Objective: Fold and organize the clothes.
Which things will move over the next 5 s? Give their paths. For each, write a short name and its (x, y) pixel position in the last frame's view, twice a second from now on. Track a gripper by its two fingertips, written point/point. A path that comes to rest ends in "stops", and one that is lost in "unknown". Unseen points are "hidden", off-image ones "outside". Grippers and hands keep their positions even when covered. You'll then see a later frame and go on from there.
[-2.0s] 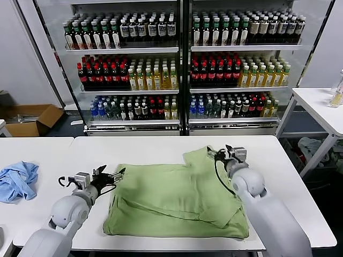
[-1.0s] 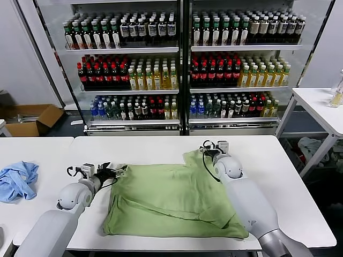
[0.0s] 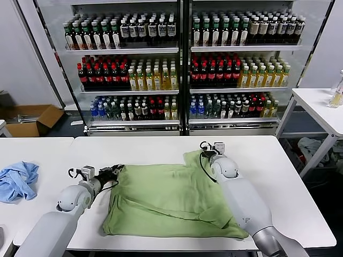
green polo shirt: (178, 198) (178, 198) (177, 199) (177, 204) (177, 208) (176, 210) stops
robot's left gripper: (121, 167)/(123, 167) (120, 163)/(121, 163) (118, 166)/(119, 166) (117, 177)/(118, 177) (117, 185)/(118, 185) (116, 186)/(117, 186) (116, 194)/(117, 194) (113, 196)/(114, 196) (109, 189)/(118, 191) (99, 198)/(120, 197) (102, 207)/(122, 204)
robot's right gripper: (207, 148)/(205, 148) (210, 145)/(209, 145) (218, 150)/(216, 150) (225, 166)/(224, 166) (231, 182)/(229, 182) (236, 191)/(234, 191) (235, 199)/(233, 199) (237, 203)/(235, 203) (243, 197)/(231, 199) (250, 193)/(227, 197) (247, 192)/(224, 196)

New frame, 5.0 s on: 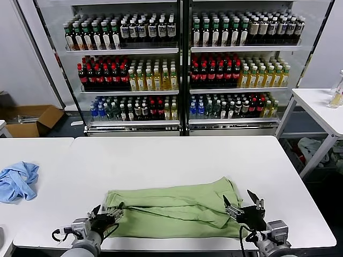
green polo shirt: (176, 211) (176, 211) (173, 211) (126, 207) (130, 207) (141, 206) stops
robot's left gripper: (102, 206)/(122, 204) (111, 209)/(120, 208) (112, 204)/(113, 204) (64, 189)/(66, 189) (96, 185)/(97, 185) (139, 187)/(140, 187) (158, 187)/(160, 187) (157, 179)/(171, 178) (111, 192)/(132, 191) (107, 199)/(124, 198) (115, 201)/(120, 200)
robot's right gripper: (247, 192)/(224, 196) (245, 192)/(222, 197) (245, 191)/(222, 196) (246, 186)/(223, 191) (248, 185)/(225, 189) (247, 185)/(224, 190) (247, 186)/(224, 190) (245, 184)/(222, 189) stops

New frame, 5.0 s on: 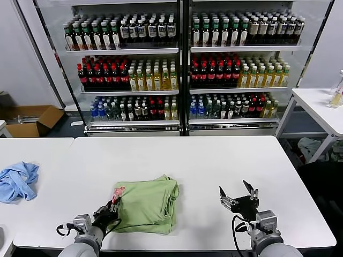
green polo shirt: (144, 206) (140, 205) (78, 194) (89, 196) (128, 200) (151, 199) (156, 199) (155, 199) (155, 199) (155, 198) (176, 192)
robot's left gripper: (115, 201)/(120, 200) (113, 191)/(115, 191) (59, 173)/(60, 172) (101, 174)/(102, 173) (154, 182)/(155, 181) (167, 173)/(173, 171) (121, 166)/(140, 164) (87, 170)/(110, 171) (81, 174)/(105, 175) (80, 171)/(104, 172) (87, 169)/(110, 171)
robot's right gripper: (243, 182)/(220, 187) (244, 180)/(221, 185) (244, 179)/(221, 183) (246, 180)/(223, 184) (247, 180)/(224, 185) (247, 178)/(224, 183) (236, 177)/(214, 182) (204, 190)/(184, 194) (192, 195)/(178, 198) (187, 188)/(184, 188) (207, 174)/(205, 175)

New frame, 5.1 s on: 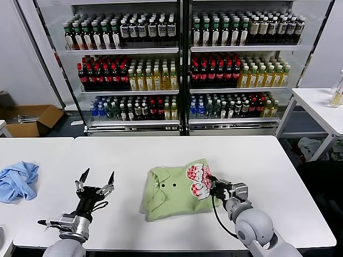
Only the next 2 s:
robot's left gripper: (89, 169)/(113, 171) (93, 163)/(117, 168) (90, 161)/(114, 165) stops
robot's right gripper: (209, 176)/(208, 176) (226, 170)/(215, 172) (250, 151)/(229, 155) (258, 146)/(236, 151) (259, 145)/(237, 151)

